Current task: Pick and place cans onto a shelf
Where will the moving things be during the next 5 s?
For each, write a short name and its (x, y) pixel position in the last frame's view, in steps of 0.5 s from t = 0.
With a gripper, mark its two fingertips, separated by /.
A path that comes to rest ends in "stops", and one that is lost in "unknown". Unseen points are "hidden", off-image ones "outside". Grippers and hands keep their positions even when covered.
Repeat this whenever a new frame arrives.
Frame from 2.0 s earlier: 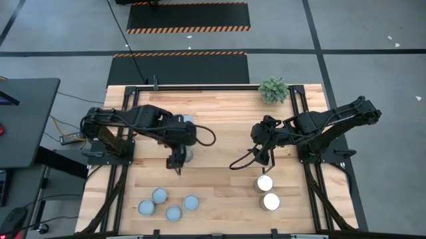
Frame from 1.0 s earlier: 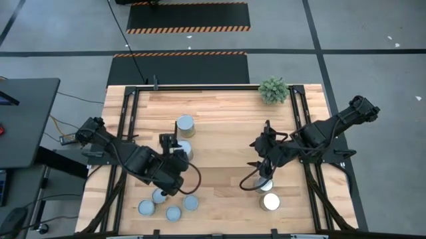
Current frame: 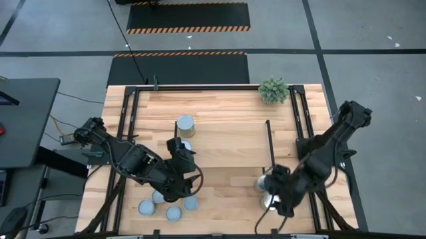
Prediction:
silver-topped can with yellowish label: (269, 202) (269, 202) (269, 202) (268, 202) (269, 206) (252, 201) (229, 170) (216, 137) (216, 129) (216, 129) (219, 130)
robot's left gripper: (196, 153)/(200, 174) (195, 153)/(200, 174) (195, 151)/(199, 172) (194, 152)/(198, 173) (193, 151)/(197, 172) (189, 144)/(194, 164) (187, 136)/(194, 155) (173, 128)/(182, 146) (164, 117)/(175, 134) stops
robot's right gripper: (270, 208)/(268, 190) (278, 220)/(280, 200) (278, 218)/(283, 199) (265, 213)/(272, 195) (266, 212)/(271, 198) (255, 213)/(257, 196) (227, 173)/(226, 156) (219, 144)/(216, 129) (219, 135)/(217, 121) stops

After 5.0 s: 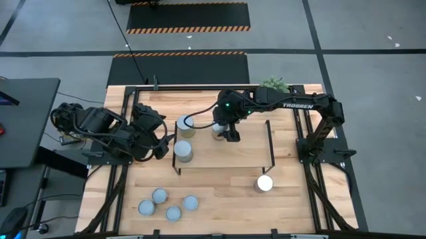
silver-topped can with yellowish label: (219, 130) (220, 129) (220, 128) (205, 125) (203, 125) stops
robot's right gripper: (218, 136)/(215, 119) (223, 133)/(220, 115) (229, 130)/(229, 113) (213, 128)/(214, 111) (213, 134)/(210, 118) (211, 134)/(207, 118) (219, 142)/(215, 126) (234, 180)/(228, 162) (254, 200)/(260, 183) (269, 201)/(279, 187) (268, 204)/(276, 188)

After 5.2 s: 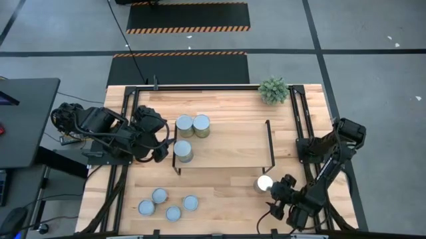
silver-topped can with pale label: (264, 184) (258, 186) (249, 192) (248, 193) (238, 196) (229, 187) (223, 168) (217, 149) (216, 150) stops
robot's right gripper: (266, 202)/(273, 186) (258, 196)/(265, 180) (246, 200)/(250, 183) (242, 199)/(244, 183) (236, 207)/(237, 191) (213, 181)/(216, 164) (209, 159)/(214, 144) (208, 156)/(213, 141) (204, 151)/(209, 133) (231, 143)/(235, 125) (221, 154)/(226, 137)

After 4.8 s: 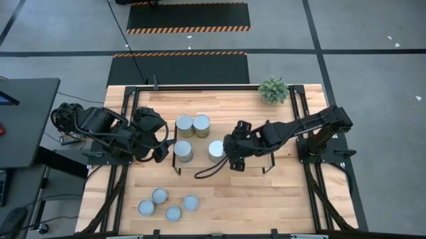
silver-topped can with pale label: (216, 151) (209, 150) (203, 149) stops
robot's left gripper: (167, 123)/(177, 140) (167, 123)/(177, 140) (167, 123)/(177, 140) (167, 131)/(176, 147) (152, 168)/(157, 185) (154, 198)/(158, 215) (144, 216)/(144, 234) (134, 207)/(138, 225) (141, 200)/(147, 217) (148, 201)/(153, 217) (150, 204)/(154, 218)
robot's right gripper: (227, 154)/(231, 137) (215, 153)/(220, 136) (214, 147)/(219, 131) (220, 149)/(225, 132) (233, 160)/(236, 142) (235, 184)/(235, 165) (239, 204)/(240, 185) (243, 209)/(245, 189) stops

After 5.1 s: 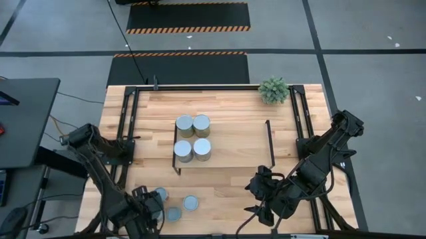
small can with teal label: (154, 211) (177, 203) (200, 195) (219, 188) (221, 184) (220, 179) (219, 173) (224, 168) (230, 162) (233, 157) (231, 153)
robot's left gripper: (153, 205)/(157, 220) (183, 199)/(185, 215) (205, 184)/(206, 201) (214, 176)/(215, 194) (218, 173)/(218, 192) (217, 171)/(218, 191) (215, 159)/(217, 179) (219, 154)/(221, 176) (214, 139)/(217, 163) (214, 130)/(220, 152) (216, 128)/(222, 150)
robot's right gripper: (245, 210)/(246, 190) (231, 204)/(231, 183) (223, 202)/(223, 179) (219, 196)/(219, 174) (219, 193)/(219, 175) (219, 190)/(218, 173) (218, 182)/(218, 165) (223, 181)/(222, 164) (235, 178)/(234, 162) (229, 166)/(229, 150) (226, 162)/(226, 146)

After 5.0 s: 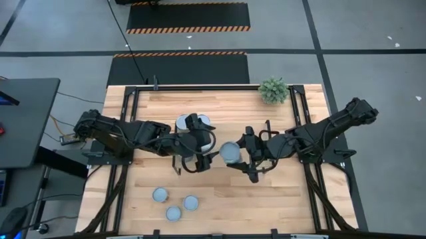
small can with teal label: (231, 153) (233, 145) (225, 130) (219, 128) stops
robot's left gripper: (216, 128)/(222, 150) (213, 125)/(219, 147) (198, 125)/(206, 146) (194, 128)/(202, 147) (194, 129)/(203, 148) (194, 129)/(202, 149) (193, 136)/(200, 156) (165, 165)/(170, 185) (157, 183)/(162, 202) stops
robot's right gripper: (226, 162)/(226, 146) (225, 153)/(226, 138) (219, 141)/(219, 127) (214, 136)/(214, 123) (215, 138)/(215, 124) (219, 137)/(218, 121) (225, 135)/(225, 118) (235, 148)/(236, 130) (236, 170)/(237, 151) (232, 195)/(231, 176) (236, 188)/(237, 170)

